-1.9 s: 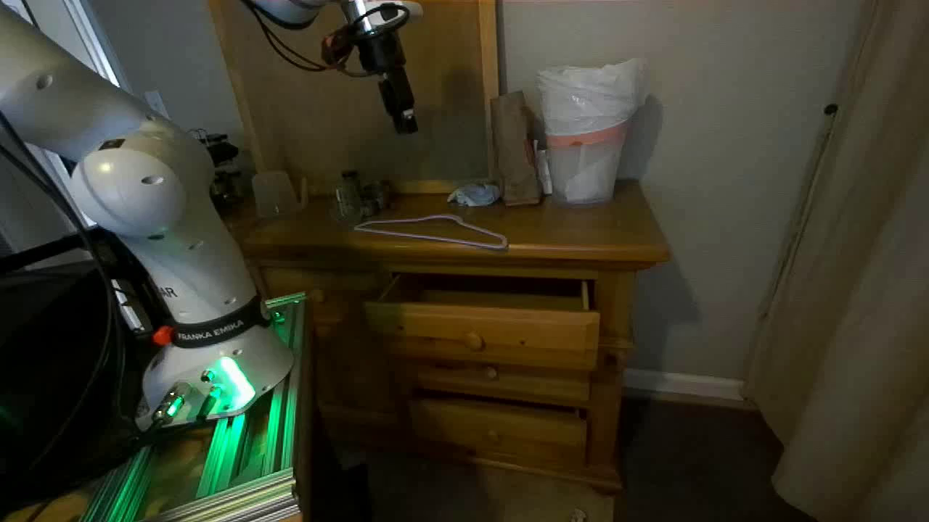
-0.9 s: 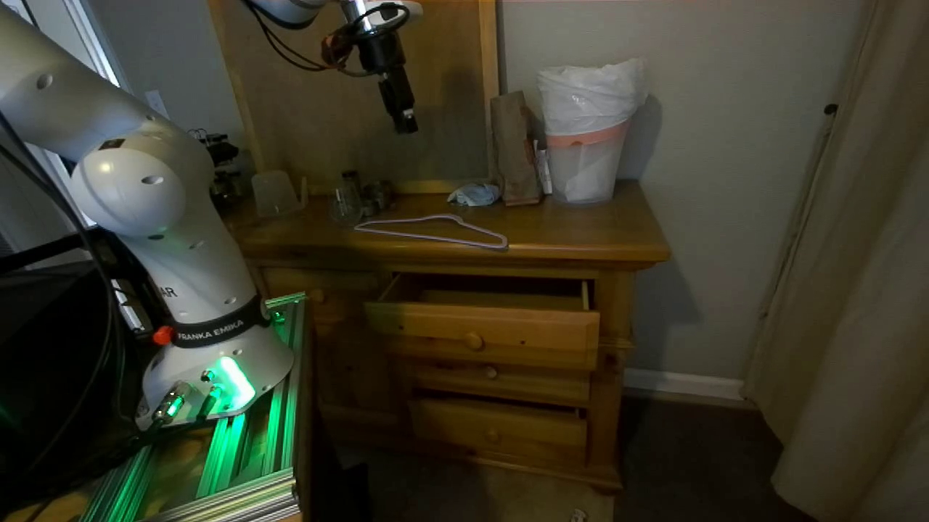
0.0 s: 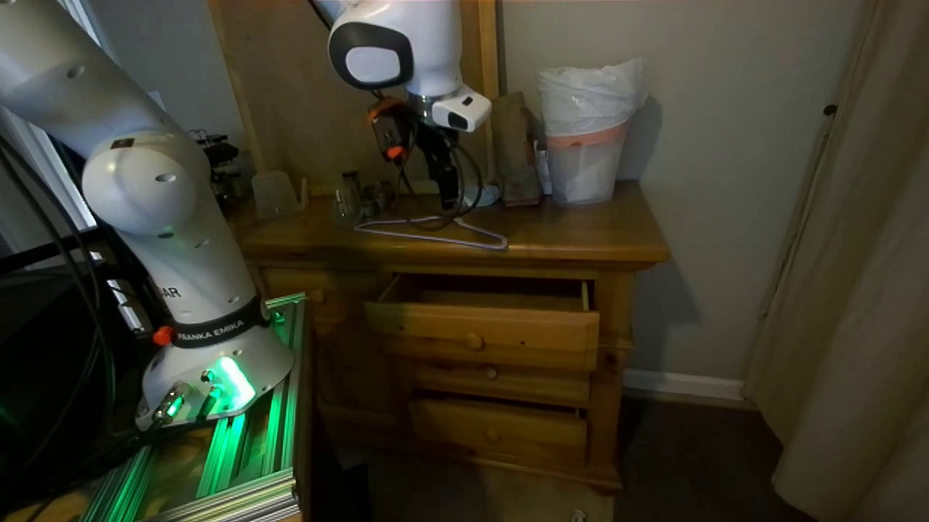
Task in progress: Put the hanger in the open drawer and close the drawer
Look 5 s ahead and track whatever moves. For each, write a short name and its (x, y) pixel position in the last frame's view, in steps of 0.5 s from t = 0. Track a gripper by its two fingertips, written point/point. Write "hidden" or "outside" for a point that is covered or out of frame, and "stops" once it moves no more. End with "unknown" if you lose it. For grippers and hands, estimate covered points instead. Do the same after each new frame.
gripper: (447, 207)/(436, 179) (446, 227)/(437, 191) (446, 236)/(438, 199) (448, 242)/(441, 204) (477, 255)/(469, 216) (496, 255)/(492, 228) (501, 255)/(499, 242) (501, 246)/(501, 242) (500, 260)/(498, 240) (491, 261)/(490, 227) (492, 247)/(492, 233)

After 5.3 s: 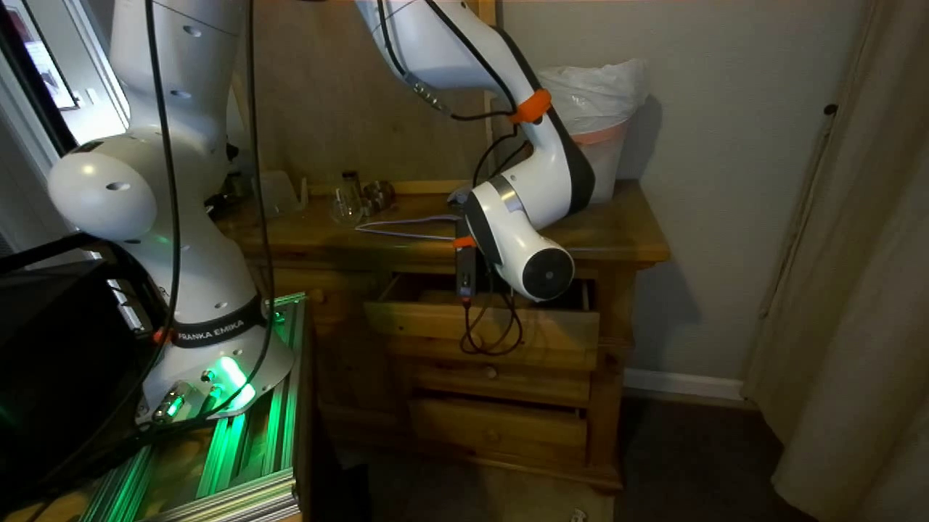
white plastic hanger: (434, 232) (433, 219) (427, 202) (427, 197) (434, 204) (440, 219) (443, 231) (442, 232) (445, 238) (452, 251) (459, 265)
gripper: (494, 242)/(494, 240) (495, 231)/(495, 229) (492, 218)/(492, 216) (496, 206)/(497, 203) (507, 211)/(507, 208) (517, 232)/(517, 229) (516, 225)/(517, 222) (517, 222)/(517, 218) (518, 233)/(518, 230) (516, 257)/(517, 254) (514, 265)/(515, 263)

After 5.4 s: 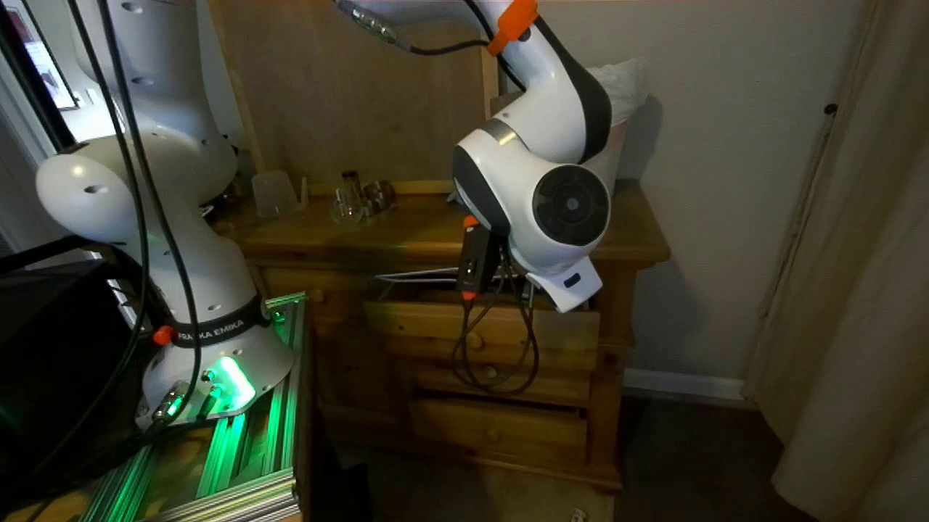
white plastic hanger: (464, 276) (478, 293) (485, 300) hidden hidden hidden hidden hidden hidden hidden hidden
gripper: (523, 270)/(523, 268) (535, 284)/(535, 282) (537, 289)/(537, 286) (535, 296)/(535, 287) (530, 305)/(531, 283) (532, 314)/(534, 274) (530, 324)/(534, 281) (515, 336)/(524, 303) (519, 324)/(524, 316) (527, 320)/(528, 320) (525, 309)/(525, 309)

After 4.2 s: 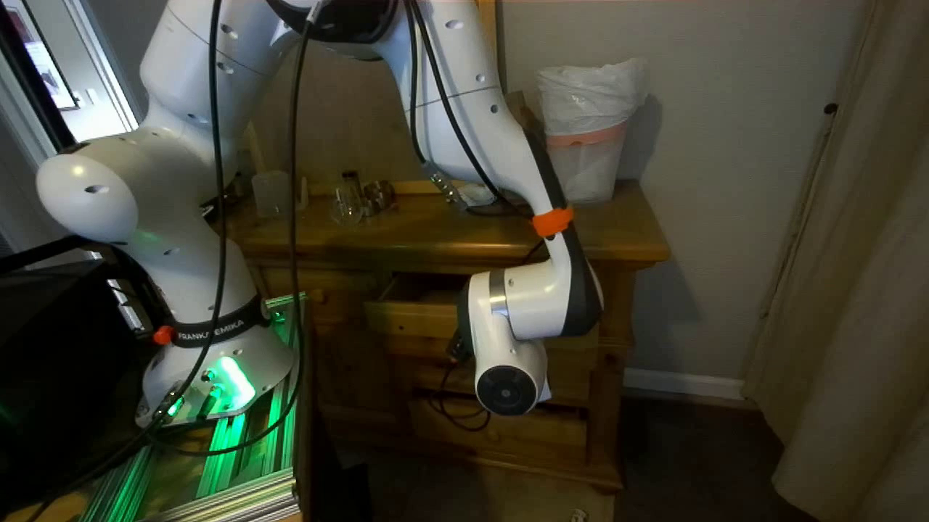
gripper: (525, 320)/(525, 319) (528, 318)/(528, 318) (520, 301)/(521, 301) (509, 287)/(509, 286) (506, 277)/(506, 277) (508, 276)/(509, 276) (511, 288)/(522, 275) (486, 286)/(500, 247) (471, 270)/(480, 226) (470, 274)/(479, 231) (478, 276)/(484, 232)

